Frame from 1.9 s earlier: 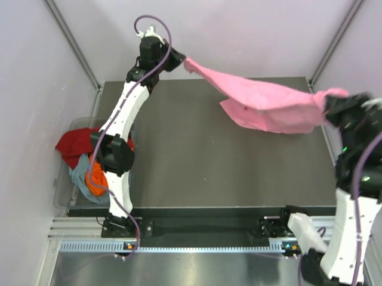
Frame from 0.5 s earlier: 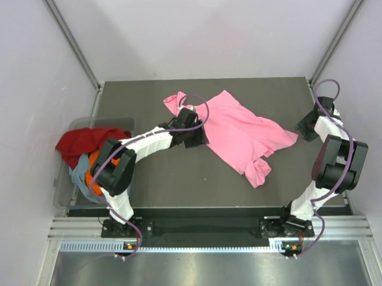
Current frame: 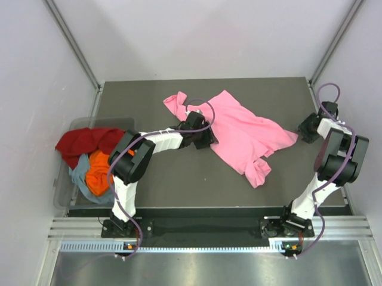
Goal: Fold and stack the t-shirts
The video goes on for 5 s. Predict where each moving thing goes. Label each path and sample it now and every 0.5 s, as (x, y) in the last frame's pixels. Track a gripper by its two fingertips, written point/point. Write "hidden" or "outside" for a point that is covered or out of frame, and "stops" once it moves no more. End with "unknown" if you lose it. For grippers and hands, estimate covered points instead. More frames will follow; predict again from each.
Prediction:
pink t-shirt: (235, 132) (232, 132) (218, 127) (214, 124) (220, 124) (222, 124) (220, 123) (219, 122) (214, 132) stops
robot's left gripper: (210, 146)/(218, 142) (211, 141)/(211, 141) (177, 94)/(177, 94) (211, 98)/(211, 98) (188, 126)/(196, 126) (183, 139)/(192, 137) (193, 131)/(194, 131) (178, 122)/(178, 122) (175, 148)/(175, 148) (166, 147)/(175, 145) (175, 160)/(181, 151)
robot's right gripper: (296, 133)/(302, 139) (297, 138)/(297, 138) (303, 117)/(303, 117) (299, 130)/(299, 130) (298, 132)/(298, 132) (295, 129)/(295, 129) (290, 131)/(290, 131) (297, 127)/(297, 127) (290, 138)/(290, 138) (283, 146)/(283, 146) (281, 144)/(281, 144)

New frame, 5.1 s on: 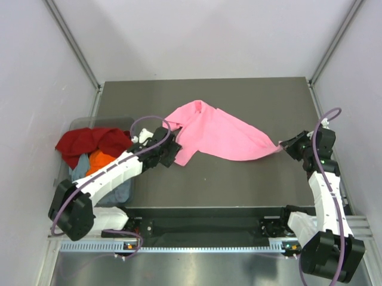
pink t-shirt: (215, 134) (215, 134) (215, 134) (215, 134) (215, 134) (214, 132) (212, 125) (207, 139) (229, 149) (234, 84) (237, 93)
robot's left gripper: (174, 158)/(181, 148) (182, 167)/(184, 158) (188, 166)/(189, 158) (180, 164)/(182, 158) (177, 165)/(180, 157) (181, 163)/(181, 163) (172, 125)/(172, 125) (141, 103)/(141, 103) (160, 84)/(160, 84) (163, 36)/(163, 36) (159, 103)/(159, 103)
robot's right gripper: (281, 144)/(281, 144) (280, 144)/(280, 144) (279, 145)/(279, 145) (280, 146)/(280, 146) (280, 146)/(280, 146) (280, 146)/(280, 146) (292, 127)/(292, 127) (326, 125)/(326, 125) (306, 104)/(306, 104) (315, 39)/(315, 39) (314, 113)/(314, 113)

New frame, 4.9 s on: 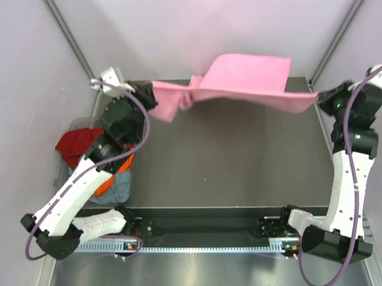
pink t-shirt: (239, 85) (228, 131) (228, 133) (228, 132) (227, 137) (227, 138) (227, 139) (227, 139) (226, 139) (226, 129) (235, 111)
robot's left gripper: (152, 84)/(152, 84) (170, 164)/(170, 164) (176, 167)/(176, 167) (194, 172)/(194, 172) (187, 173)/(198, 173) (165, 177)/(174, 174) (169, 179)/(177, 176) (173, 176)/(173, 176) (171, 165)/(171, 165) (162, 141)/(162, 141) (125, 88)/(125, 88)
robot's right gripper: (321, 94)/(321, 94) (304, 155)/(304, 155) (307, 156)/(307, 156) (317, 144)/(317, 144) (317, 144)/(317, 144) (309, 145)/(309, 145) (304, 145)/(304, 145) (304, 145)/(304, 145) (304, 145)/(304, 145) (311, 131)/(311, 131) (360, 117)/(360, 117)

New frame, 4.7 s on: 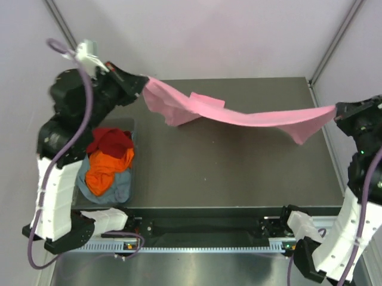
pink t-shirt: (232, 111) (238, 111) (243, 110) (233, 110) (224, 125) (232, 148) (232, 138) (219, 109) (215, 152) (215, 147) (236, 81)
robot's left gripper: (147, 79)/(147, 79) (125, 84)/(125, 84) (170, 60)/(170, 60) (153, 49)/(153, 49) (153, 134)/(153, 134) (161, 173)/(161, 173) (154, 116)/(154, 116) (124, 73)/(124, 73) (83, 94)/(83, 94) (144, 56)/(144, 56) (146, 25)/(146, 25)
robot's right gripper: (341, 103)/(341, 103) (340, 120)/(340, 120) (317, 69)/(317, 69) (329, 63)/(329, 63) (315, 146)/(315, 146) (328, 158)/(328, 158) (324, 123)/(324, 123) (349, 102)/(349, 102) (344, 133)/(344, 133) (323, 93)/(323, 93) (331, 49)/(331, 49)

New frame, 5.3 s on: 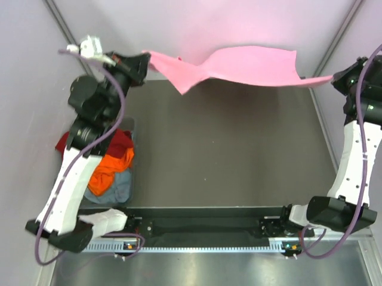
pink t-shirt: (238, 69) (235, 123) (235, 132) (235, 129) (235, 126) (235, 125) stops
robot's left gripper: (148, 53)/(148, 53) (169, 154)/(169, 154) (170, 162)/(170, 162) (179, 134)/(179, 134) (181, 119)/(181, 119) (180, 116)/(180, 116) (177, 112)/(177, 112) (178, 111)/(178, 111) (178, 110)/(178, 110) (187, 100)/(189, 99) (172, 119)/(181, 117)
robot's right gripper: (337, 75)/(337, 75) (317, 146)/(317, 146) (316, 155)/(316, 155) (314, 151)/(314, 151) (310, 147)/(310, 147) (308, 143)/(308, 143) (307, 141)/(307, 141) (304, 137)/(304, 137) (301, 131)/(301, 131) (302, 132)/(304, 135) (299, 141)/(302, 146)

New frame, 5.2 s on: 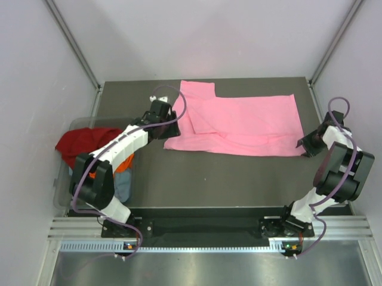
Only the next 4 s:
robot's left gripper: (170, 135)/(180, 133) (172, 145)/(181, 143) (165, 149)/(170, 148) (159, 153)/(165, 151) (164, 155)/(173, 152) (165, 162)/(165, 162) (163, 153)/(170, 149) (169, 156)/(171, 155) (168, 156)/(170, 155)
robot's right gripper: (298, 148)/(302, 154) (299, 153)/(302, 158) (304, 157)/(304, 157) (305, 158)/(307, 160) (298, 149)/(302, 154) (234, 126)/(241, 126) (201, 129)/(207, 126) (194, 133)/(199, 129) (196, 134)/(200, 131)

